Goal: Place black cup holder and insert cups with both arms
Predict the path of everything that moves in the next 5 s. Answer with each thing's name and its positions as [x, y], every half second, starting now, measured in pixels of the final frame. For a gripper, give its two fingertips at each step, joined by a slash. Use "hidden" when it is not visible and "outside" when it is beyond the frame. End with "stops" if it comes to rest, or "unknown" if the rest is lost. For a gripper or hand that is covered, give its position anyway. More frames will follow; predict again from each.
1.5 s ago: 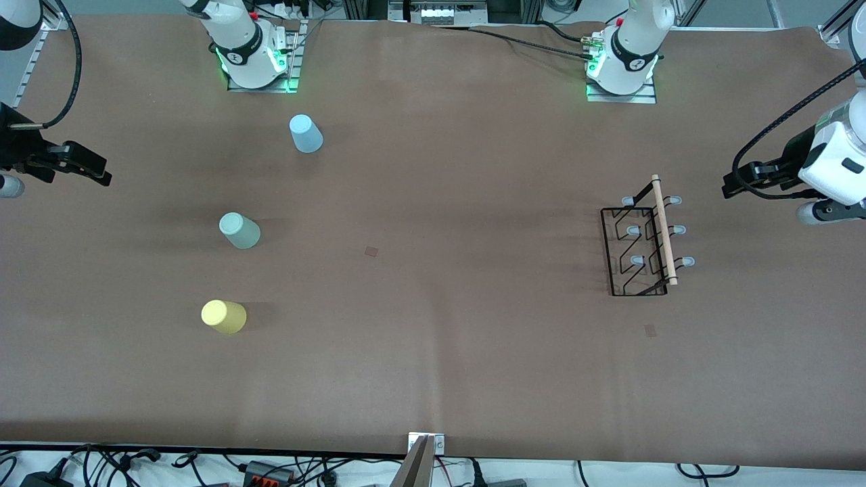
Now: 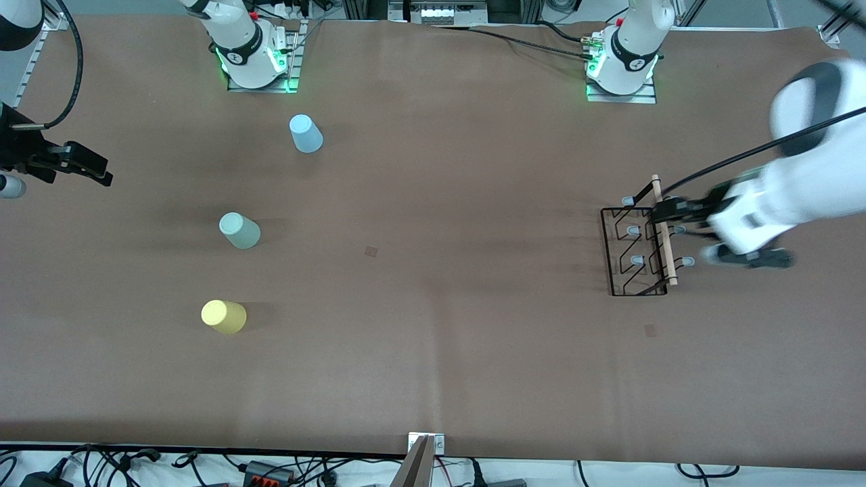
black wire cup holder with wooden handle: [643, 241] [643, 241] [643, 241] [643, 241] [642, 240] [642, 239] [606, 233] [528, 224] [473, 220] [437, 223] [434, 223]
robot's left gripper: [649, 220]/[693, 224] [633, 235]/[675, 238] [635, 226]/[672, 228] [644, 222]/[675, 223] [655, 223]/[665, 223] [657, 223]/[664, 223] [623, 213]/[630, 214] [537, 204]/[544, 205] [469, 201]/[476, 201] [431, 205]/[438, 205] [426, 203]/[433, 203]
robot's right gripper: [55, 179]/[107, 182] [56, 179]/[108, 182] [58, 180]/[110, 183] [66, 184]/[116, 187] [107, 203]/[152, 205] [143, 208]/[186, 208] [172, 210]/[211, 209] [201, 218]/[237, 219] [208, 221]/[244, 222] stops

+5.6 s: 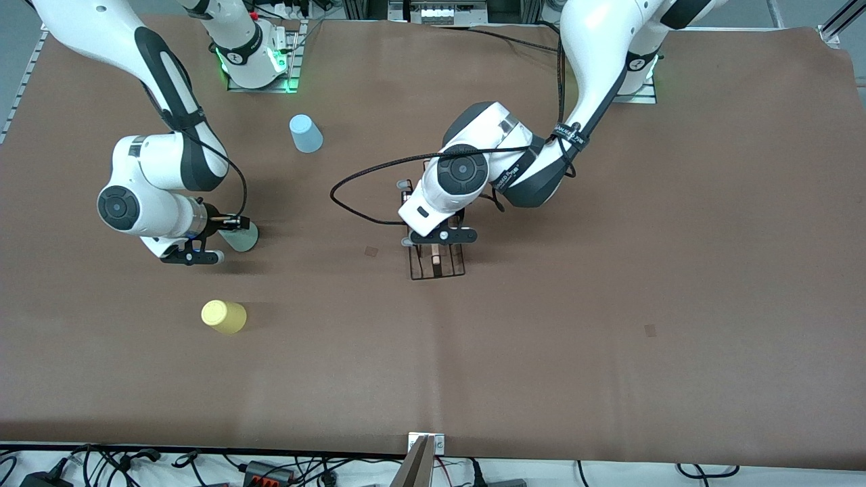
pale green cup: [237, 233] [223, 239] [260, 235] [344, 208] hidden hidden hidden hidden [407, 195] stops
robot's left gripper: [420, 204]/[440, 203] [441, 221]/[482, 218] [506, 225]/[551, 221] [549, 200]/[599, 196] [621, 192]/[674, 194] [622, 191]/[675, 193] [668, 202]/[717, 199] [672, 199]/[721, 195] [685, 197]/[734, 190] [685, 197]/[734, 191] [697, 199]/[748, 192]
robot's right gripper: [220, 225]/[243, 225] [203, 231]/[229, 231] [233, 227]/[261, 225] [326, 195]/[354, 194] [380, 176]/[408, 175] [389, 176]/[416, 175] [390, 182]/[416, 181] [390, 184]/[417, 184] [371, 196]/[409, 198] [270, 239]/[309, 255] [214, 280]/[252, 291]

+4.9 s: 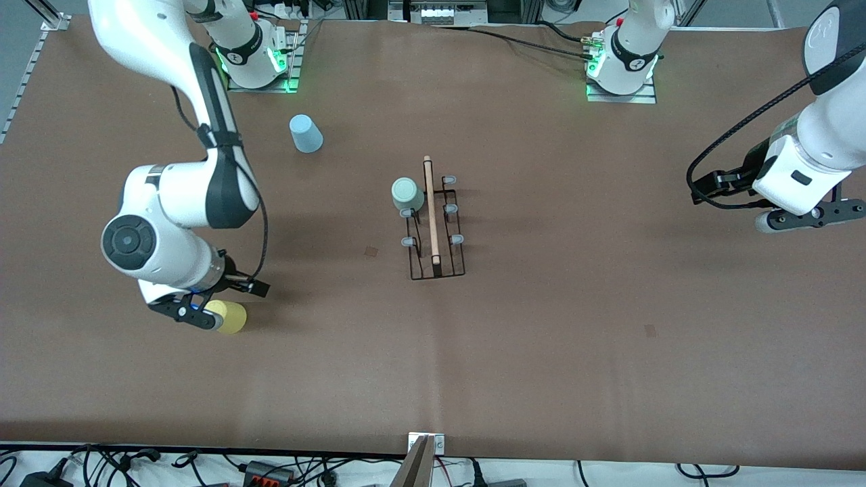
yellow cup: [223, 317] [223, 317] [223, 317] [223, 317] [223, 317] [224, 314] [264, 302] [325, 284] [378, 262] [402, 253] [409, 249]
robot's left gripper: [694, 199]/[745, 191] [696, 200]/[747, 192] [696, 200]/[747, 192] [696, 199]/[746, 191] [694, 198]/[738, 189] [694, 198]/[738, 189] [694, 198]/[737, 189] [721, 210]/[750, 207] [701, 196]/[744, 191] [702, 198]/[747, 191] [711, 199]/[762, 191]
robot's right gripper: [223, 275]/[260, 289] [183, 301]/[222, 304] [193, 311]/[232, 309] [194, 313]/[232, 308] [196, 317]/[234, 312] [205, 314]/[231, 311] [225, 307]/[252, 302] [312, 279]/[342, 278] [355, 257]/[384, 258] [387, 244]/[417, 244] [388, 245]/[417, 246]

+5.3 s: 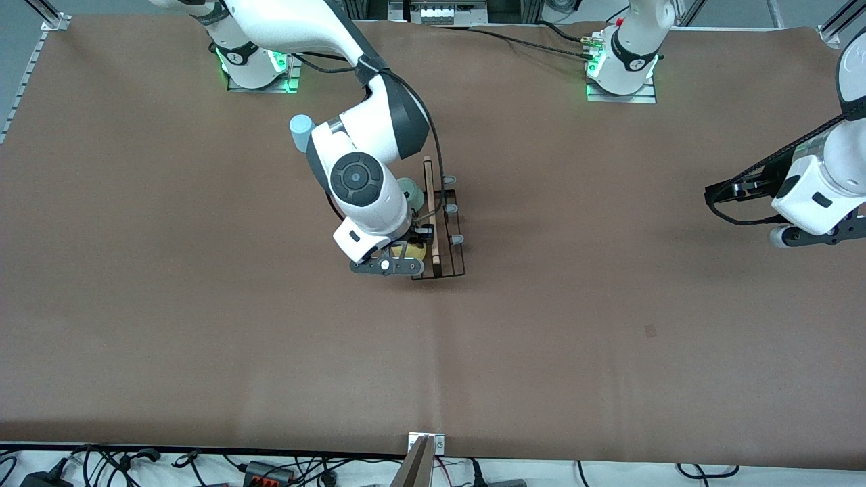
robot's right gripper: [390, 244]/[418, 244] [391, 242]/[418, 243] [392, 241]/[419, 242] [390, 240]/[424, 241] [374, 239]/[416, 241] [283, 252]/[329, 258] [193, 265]/[238, 274] [92, 256]/[139, 268] [37, 232]/[89, 239] [49, 213]/[100, 217] [52, 194]/[103, 197]

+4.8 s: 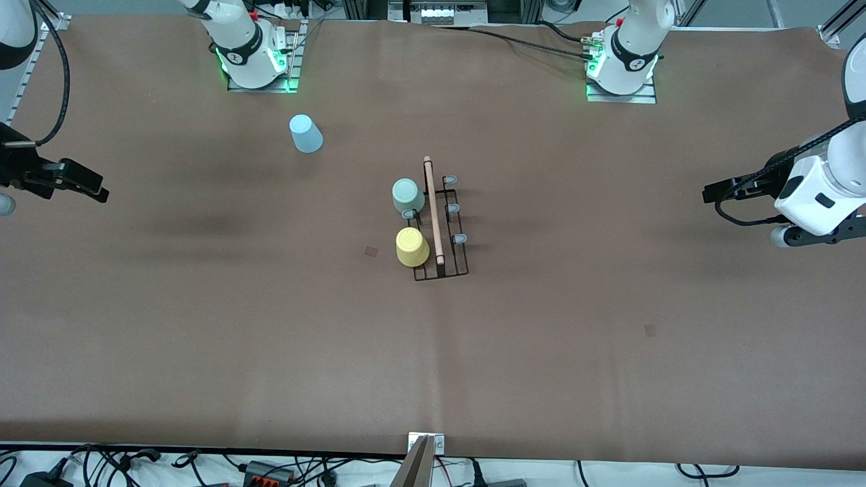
robot's left gripper: [706, 197]/[755, 189] [703, 197]/[750, 189] [711, 206]/[756, 197] [716, 205]/[765, 197] [720, 207]/[769, 199] [721, 211]/[771, 203] [722, 212]/[772, 204] [721, 209]/[771, 201] stops
robot's right gripper: [53, 194]/[104, 198] [51, 193]/[102, 196] [47, 189]/[99, 191] [43, 189]/[95, 191] [42, 189]/[93, 191] [41, 186]/[93, 189] [32, 174]/[84, 177] [32, 174]/[85, 177] [32, 174]/[85, 177] [40, 172]/[93, 174] [54, 179]/[107, 179]

